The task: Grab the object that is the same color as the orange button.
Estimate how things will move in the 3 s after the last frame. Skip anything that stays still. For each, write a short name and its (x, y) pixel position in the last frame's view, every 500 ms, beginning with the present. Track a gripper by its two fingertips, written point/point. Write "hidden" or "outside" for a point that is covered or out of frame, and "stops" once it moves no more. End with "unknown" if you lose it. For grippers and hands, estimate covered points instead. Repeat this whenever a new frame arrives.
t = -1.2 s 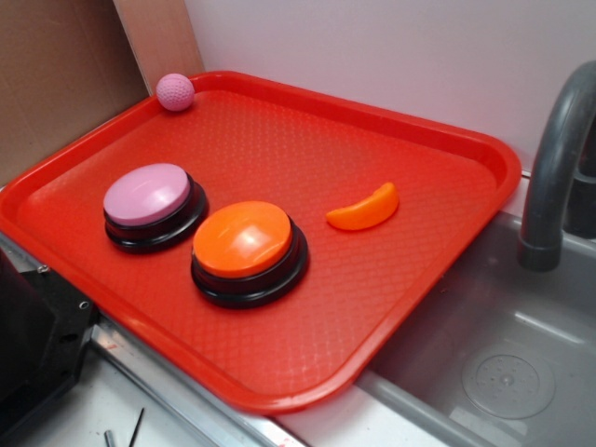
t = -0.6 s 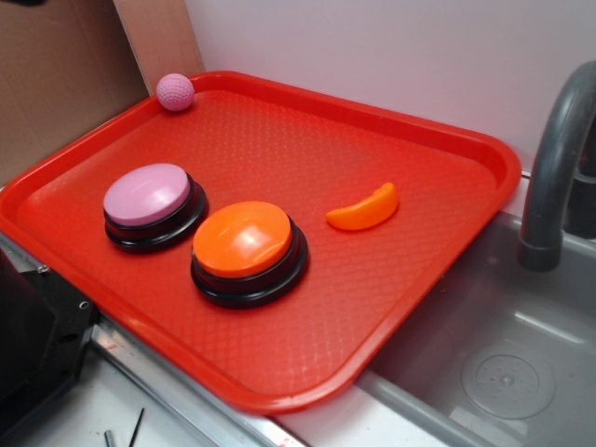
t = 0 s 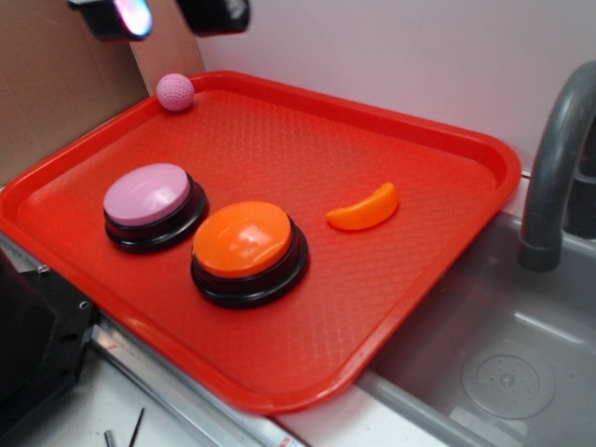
orange toy fruit slice: (366, 210) (366, 210) (366, 210) (366, 210) (366, 210) (369, 212) (345, 204)
robot's right gripper: (145, 53)/(222, 46) (250, 112)/(329, 105) (316, 163)/(391, 165) (352, 194)/(426, 201) (361, 210)/(423, 219) (374, 211)/(411, 216) (352, 190)/(388, 197)

